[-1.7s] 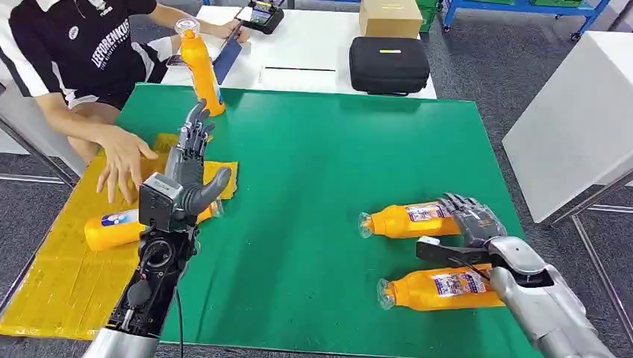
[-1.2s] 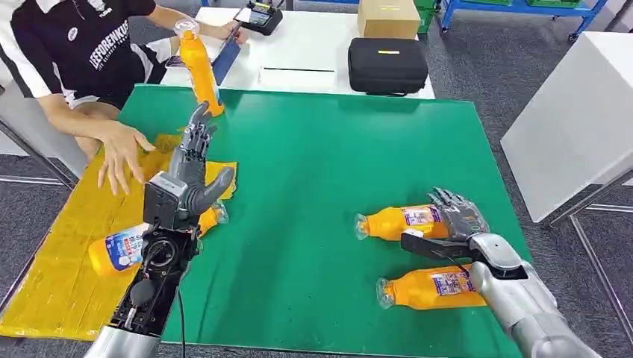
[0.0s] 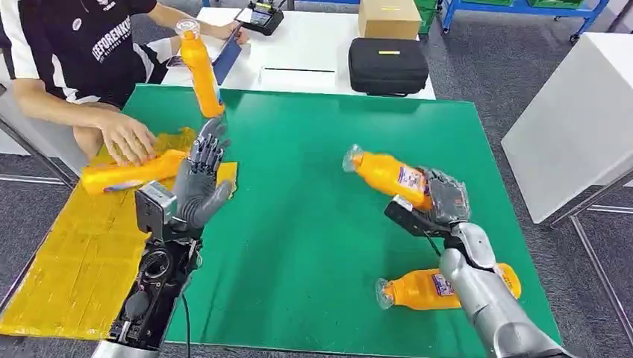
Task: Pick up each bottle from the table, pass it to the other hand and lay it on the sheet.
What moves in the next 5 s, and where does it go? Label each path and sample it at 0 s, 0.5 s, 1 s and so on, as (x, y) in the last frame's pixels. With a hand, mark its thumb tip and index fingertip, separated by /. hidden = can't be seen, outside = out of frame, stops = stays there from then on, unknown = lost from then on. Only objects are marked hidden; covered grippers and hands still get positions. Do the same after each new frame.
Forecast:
orange detergent bottle: (140, 172) (152, 142) (163, 113) (174, 83) stops
orange detergent bottle: (398, 181) (367, 171) (336, 161) (306, 150) (282, 151) (264, 154) (258, 160) (259, 164) (264, 165) (261, 164) (222, 154)
left robot hand: (228, 184)/(220, 119) (245, 184)/(238, 120) (262, 183)/(256, 121) (279, 183)/(274, 123) (284, 182)/(276, 128) (287, 182)/(274, 131) (285, 180)/(267, 130) (285, 178)/(271, 135) (288, 181)/(283, 144) (285, 179)/(275, 142) (243, 163)/(200, 130)
right robot hand: (413, 208)/(419, 170) (374, 201)/(388, 165) (335, 195)/(357, 160) (296, 188)/(325, 154) (280, 198)/(307, 156) (268, 206)/(293, 161) (262, 210)/(287, 170) (260, 212)/(287, 173) (261, 215)/(291, 176) (268, 218)/(307, 172) (300, 221)/(361, 140)
human hand on the left: (156, 141)/(153, 158) (156, 120)/(156, 135) (155, 98)/(159, 111) (154, 76)/(162, 87) (155, 74)/(165, 83) stops

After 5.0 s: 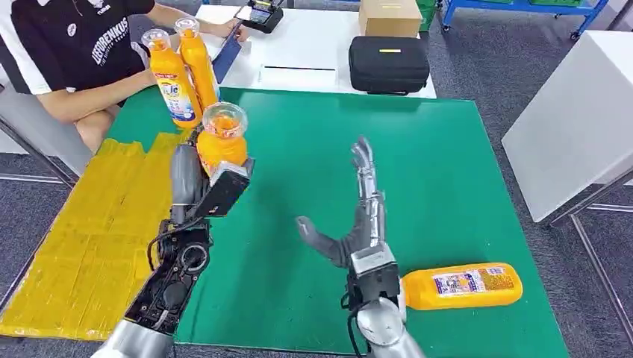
orange detergent bottle: (222, 154) (210, 173) (192, 192) (173, 211) (190, 189) (213, 177) (243, 179) (228, 175) (201, 169) (152, 113) (119, 41)
left robot hand: (243, 163)/(200, 130) (238, 182)/(217, 139) (224, 198)/(207, 155) (208, 214)/(190, 172) (213, 190)/(184, 144) (217, 174)/(182, 125) (218, 171)/(184, 120) (225, 169)/(189, 118) (233, 167)/(196, 116) (240, 165)/(202, 115) (243, 165)/(206, 114)
right robot hand: (300, 221)/(361, 140) (342, 218)/(423, 132) (349, 212)/(437, 123) (348, 206)/(439, 115) (343, 203)/(432, 113) (337, 201)/(425, 113) (333, 200)/(419, 113) (360, 216)/(419, 135) (395, 235)/(420, 162) (428, 275)/(430, 206) (446, 314)/(449, 245)
human hand on the left: (155, 71)/(166, 80) (155, 71)/(166, 80) (155, 71)/(166, 80) (155, 71)/(166, 80) (155, 71)/(166, 80) (155, 70)/(166, 80) (154, 69)/(165, 78) (163, 96)/(166, 109) (173, 130)/(168, 148) (154, 110)/(151, 128) (128, 57)/(135, 71)

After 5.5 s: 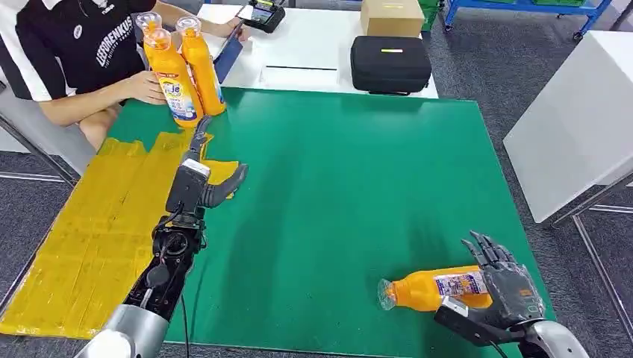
orange detergent bottle: (453, 287) (450, 281) (454, 281) (457, 282) (446, 272) (408, 232) (383, 170) (342, 153) (308, 155) (288, 165) (269, 166)
left robot hand: (244, 166)/(209, 117) (242, 165)/(208, 119) (240, 165)/(205, 121) (237, 165)/(202, 124) (230, 169)/(194, 130) (234, 173)/(199, 131) (270, 175)/(242, 119) (292, 183)/(271, 119) (297, 186)/(273, 128) (299, 188)/(278, 124) (296, 191)/(288, 127)
right robot hand: (447, 305)/(463, 241) (449, 303)/(462, 244) (450, 303)/(465, 252) (451, 303)/(467, 260) (444, 295)/(459, 257) (410, 260)/(424, 222) (366, 199)/(406, 174) (327, 183)/(363, 155) (306, 191)/(334, 155) (295, 203)/(316, 159) (279, 213)/(300, 160)
human hand on the left: (155, 74)/(166, 86) (151, 62)/(164, 72) stops

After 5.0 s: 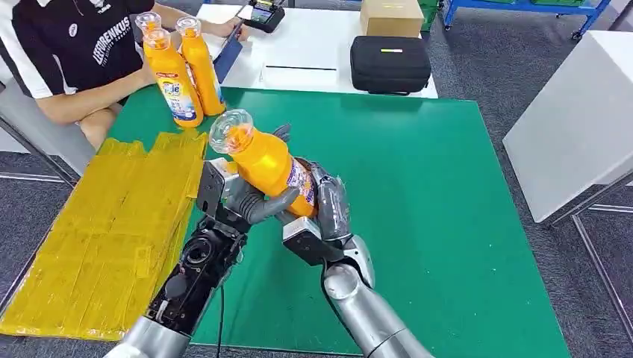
orange detergent bottle: (269, 166) (259, 163) (240, 161) (240, 166) (241, 169) (243, 171) (244, 172) (234, 172) (223, 173) (223, 181) (240, 202)
left robot hand: (296, 191)/(288, 127) (282, 184)/(294, 139) (263, 179)/(271, 150) (255, 172)/(241, 117) (257, 173)/(240, 116) (259, 175)/(256, 141) (261, 174)/(258, 142) (257, 179)/(249, 141) (254, 185)/(239, 140) (255, 197)/(243, 150) (263, 219)/(266, 176)
right robot hand: (279, 213)/(300, 160) (271, 210)/(293, 158) (255, 206)/(278, 159) (253, 207)/(276, 164) (254, 210)/(277, 166) (256, 212)/(280, 169) (256, 213)/(282, 171) (300, 207)/(342, 159) (344, 202)/(401, 147) (367, 194)/(433, 135) (359, 183)/(422, 124)

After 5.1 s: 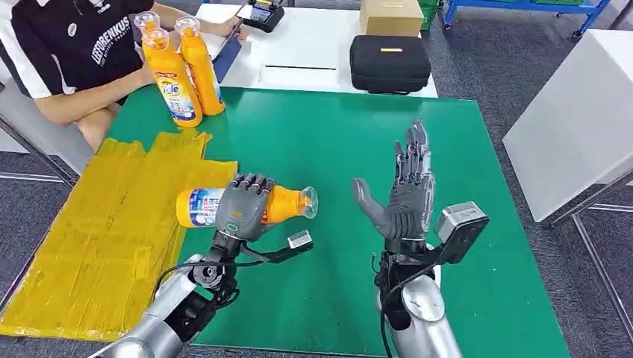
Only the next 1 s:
orange detergent bottle: (243, 206) (211, 217) (196, 219)
left robot hand: (265, 223)/(271, 181) (237, 230)/(242, 189) (226, 229)/(229, 188)
right robot hand: (357, 181)/(419, 122) (344, 181)/(402, 120) (335, 182)/(393, 119)

